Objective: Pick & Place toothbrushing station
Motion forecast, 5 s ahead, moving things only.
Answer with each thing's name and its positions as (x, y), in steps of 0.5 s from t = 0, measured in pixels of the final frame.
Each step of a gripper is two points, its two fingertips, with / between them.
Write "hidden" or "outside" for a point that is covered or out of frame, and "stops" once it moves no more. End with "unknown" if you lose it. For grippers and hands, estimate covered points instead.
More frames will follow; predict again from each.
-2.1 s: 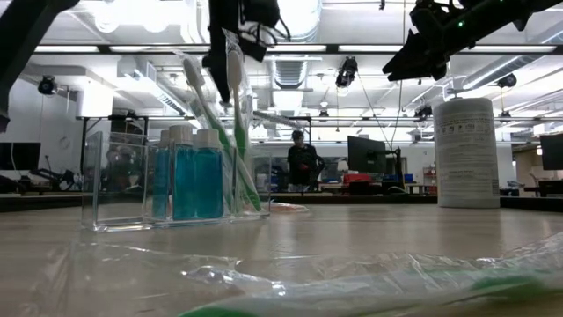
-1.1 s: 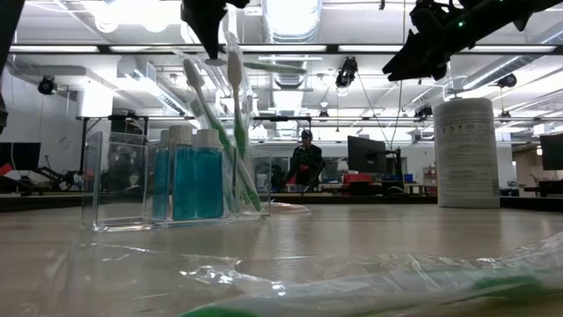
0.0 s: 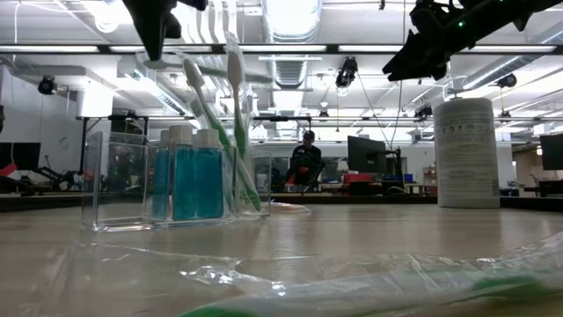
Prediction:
wrapped green and white toothbrush: (206, 70) (204, 73) (235, 54) (241, 51) stops
robot's left gripper: (155, 59)/(155, 59) (151, 60)/(151, 60) (185, 51)/(185, 51) stops
robot's right gripper: (381, 72)/(386, 80) (381, 72)/(386, 80) (381, 72)/(386, 80) (381, 72)/(386, 80) (381, 72)/(386, 80) (381, 70)/(386, 80) (369, 48)/(374, 68) (338, 33)/(335, 48) (311, 56)/(311, 66) (287, 58)/(286, 66) (287, 47)/(286, 57)

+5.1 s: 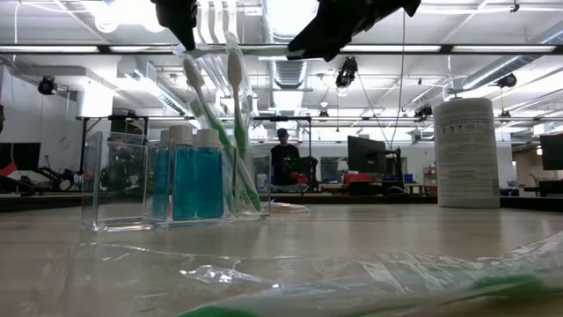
wrapped green and white toothbrush: (242, 50) (242, 51) (242, 49) (242, 48) (243, 48) (247, 51) (252, 56) (256, 61) (255, 58) (256, 54) (257, 50)
robot's left gripper: (189, 50)/(189, 49) (189, 50)/(189, 49) (189, 50)/(189, 49) (189, 50)/(189, 49) (189, 50)/(189, 49) (199, 50)/(199, 46) (199, 44)/(201, 41) (196, 42)/(198, 34) (196, 42)/(196, 35) (196, 37)/(189, 28) (206, 28)/(196, 19)
robot's right gripper: (288, 49)/(286, 58) (291, 59)/(290, 62) (285, 51)/(286, 54) (285, 50)/(285, 51) (285, 50)/(285, 51) (285, 51)/(285, 52) (287, 57)/(287, 57) stops

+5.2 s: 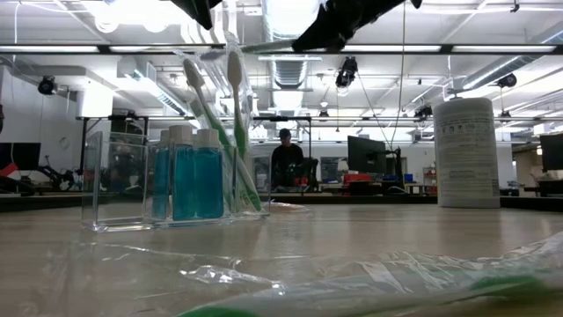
robot's left gripper: (206, 28)/(193, 19) (217, 22)/(202, 16) outside outside outside outside outside outside outside outside outside
robot's right gripper: (292, 50)/(292, 50) (326, 20)/(326, 21) outside outside outside outside outside stops

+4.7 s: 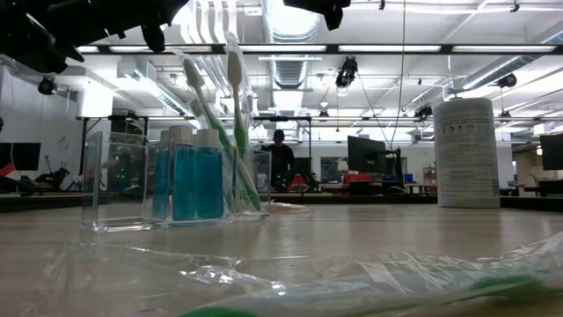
wrapped green and white toothbrush: hidden hidden hidden (239, 4) (249, 21) (239, 29) (231, 71) (223, 121) (219, 141) stops
robot's left gripper: outside outside outside outside (219, 8)/(219, 5) outside (203, 10)/(203, 7) (210, 57)/(210, 54) (196, 100)/(195, 98) (205, 87)/(203, 78) (213, 72)/(211, 57)
robot's right gripper: outside outside/(282, 4) outside (303, 5)/(304, 19) (326, 30)/(331, 38) (337, 46)/(342, 50) (341, 53)/(347, 57) stops

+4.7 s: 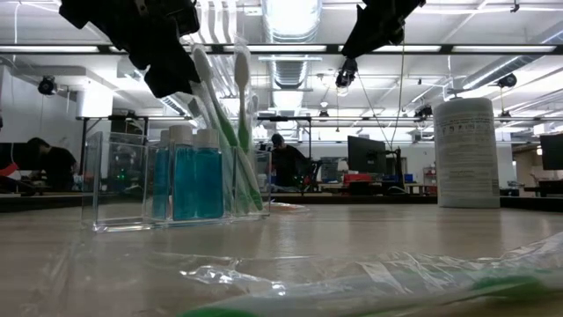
robot's left gripper: (203, 92)/(201, 80) (224, 45)/(222, 29) outside (183, 29)/(191, 21) (180, 43)/(182, 33) (179, 57)/(192, 52) (191, 110)/(203, 107) (207, 141)/(217, 139) (208, 165)/(219, 165) (214, 179)/(224, 179) (214, 192)/(224, 193)
robot's right gripper: (342, 55)/(347, 59) (342, 55)/(347, 59) (342, 55)/(347, 59) (342, 55)/(348, 60) (343, 40)/(344, 51) (338, 48)/(343, 54) stops

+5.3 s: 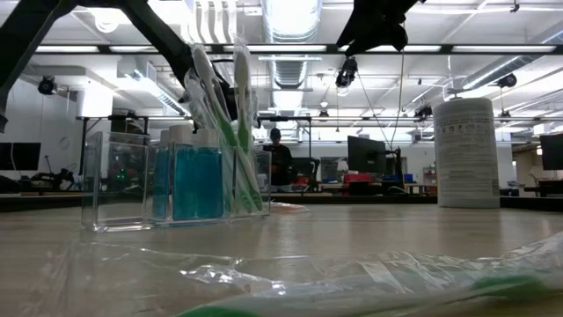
wrapped orange and white toothbrush: hidden hidden hidden (230, 151) (214, 81) (193, 50) (173, 33) (153, 16) (140, 23) (126, 37) (135, 28)
robot's left gripper: (214, 192)/(224, 192) (211, 201)/(215, 201) (217, 197)/(218, 197) (227, 177)/(228, 176) (231, 75)/(232, 74) (204, 2)/(205, 0) outside outside outside outside outside

